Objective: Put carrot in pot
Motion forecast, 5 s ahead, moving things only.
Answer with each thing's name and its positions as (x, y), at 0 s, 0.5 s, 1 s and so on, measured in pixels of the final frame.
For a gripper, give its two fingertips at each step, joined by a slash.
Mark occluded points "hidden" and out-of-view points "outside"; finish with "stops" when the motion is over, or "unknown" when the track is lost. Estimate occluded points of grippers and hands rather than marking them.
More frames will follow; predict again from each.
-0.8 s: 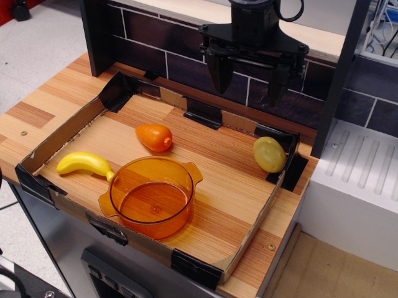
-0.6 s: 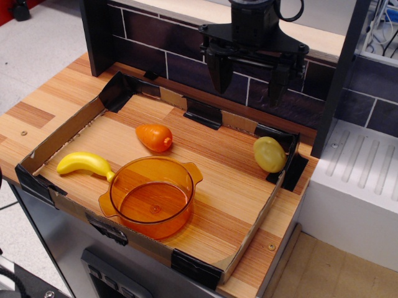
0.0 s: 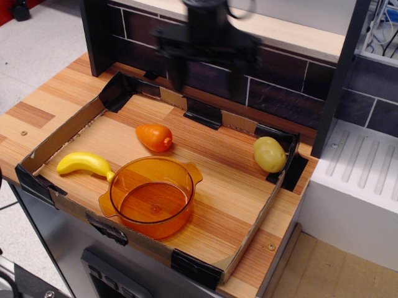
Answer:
orange toy carrot: (155, 137) (155, 137) (155, 137) (155, 137) (155, 137) (155, 137) (156, 138) (167, 98) (162, 135) (153, 167) (143, 183)
black robot gripper: (178, 91)/(234, 97) (126, 93)/(183, 85) (131, 114)/(183, 103) (135, 135)/(183, 122) (136, 150)/(181, 136) (137, 153)/(177, 140) (141, 153)/(173, 143) (151, 113)/(186, 102) (142, 150)/(185, 142) (136, 149)/(186, 142) (133, 112)/(190, 101)

